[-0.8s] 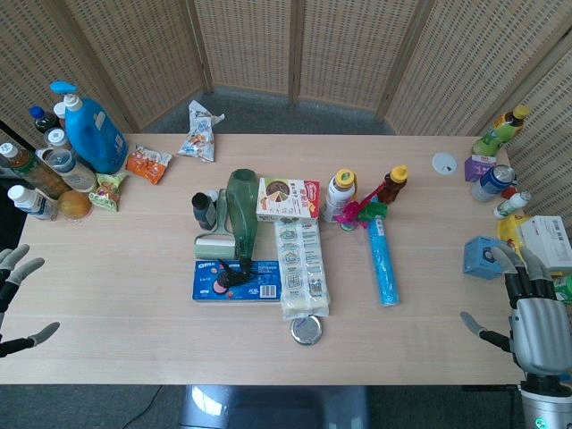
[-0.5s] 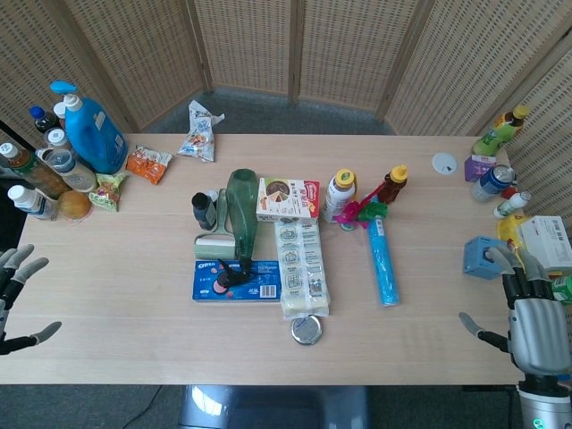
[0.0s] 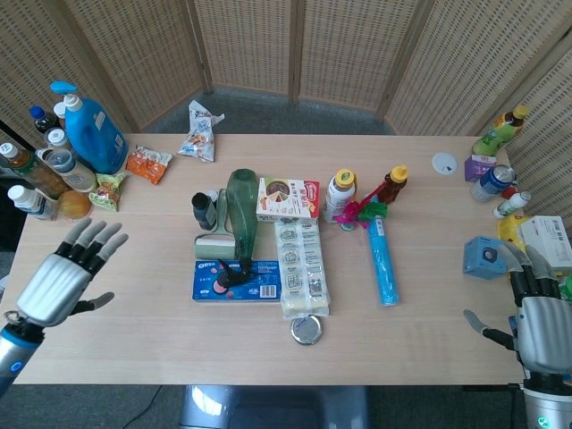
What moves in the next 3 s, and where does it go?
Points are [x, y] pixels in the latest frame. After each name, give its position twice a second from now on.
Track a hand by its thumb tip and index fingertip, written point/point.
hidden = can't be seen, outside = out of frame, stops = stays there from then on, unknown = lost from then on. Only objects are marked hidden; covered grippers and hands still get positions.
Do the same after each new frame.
left robot hand: [113, 295]/[127, 236] [181, 286]/[194, 240] [236, 280]/[251, 245] [245, 284]/[265, 253] [244, 285]/[267, 254] [243, 278]/[260, 255] [243, 272]/[255, 258]
right robot hand: [465, 311]/[499, 246] [471, 310]/[508, 245] [476, 309]/[517, 244] [481, 307]/[523, 242] [485, 305]/[529, 240] stops

